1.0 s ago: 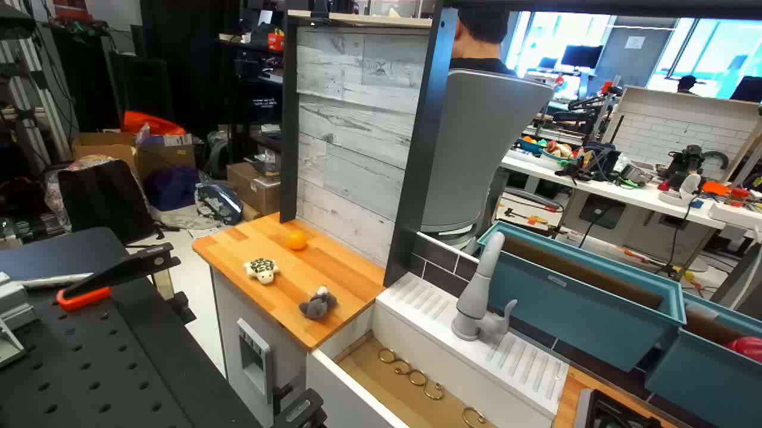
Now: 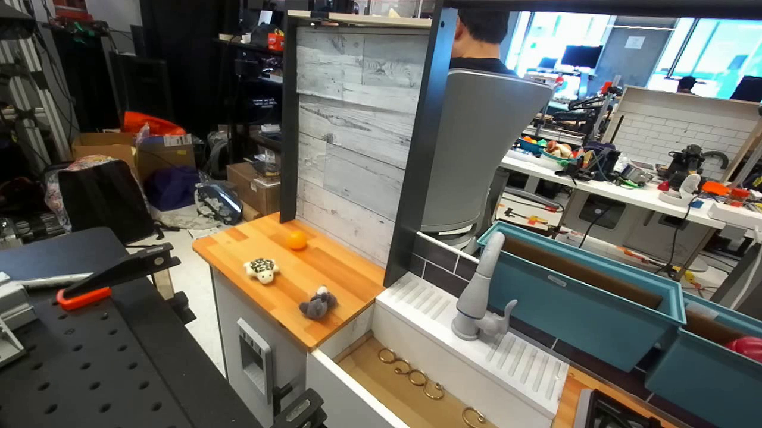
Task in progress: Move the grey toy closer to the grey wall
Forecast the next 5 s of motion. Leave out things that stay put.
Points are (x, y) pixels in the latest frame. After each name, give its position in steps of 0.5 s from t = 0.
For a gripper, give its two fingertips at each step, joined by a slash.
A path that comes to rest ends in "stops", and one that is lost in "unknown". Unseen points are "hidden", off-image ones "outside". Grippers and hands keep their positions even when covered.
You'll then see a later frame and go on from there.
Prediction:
grey plush toy: (318, 304) (318, 304) (318, 304) (318, 304) (318, 304) (318, 304) (318, 304) (312, 290) (312, 271) (319, 250) (319, 262)
gripper: outside (374, 28)/(282, 35) (315, 160)/(257, 154) (330, 224)/(285, 215) (339, 271)/(297, 261) (341, 295)/(301, 286) (339, 313)/(302, 305) (318, 299)/(304, 296) (317, 260)/(313, 259) (321, 251)/(317, 250) (322, 270)/(318, 269)

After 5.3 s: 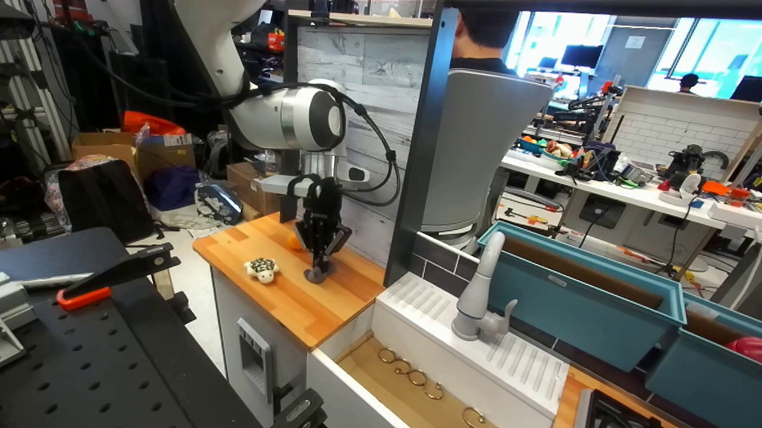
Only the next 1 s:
gripper: (323, 273)/(319, 272) (329, 269)/(308, 266) (328, 240)/(292, 237)

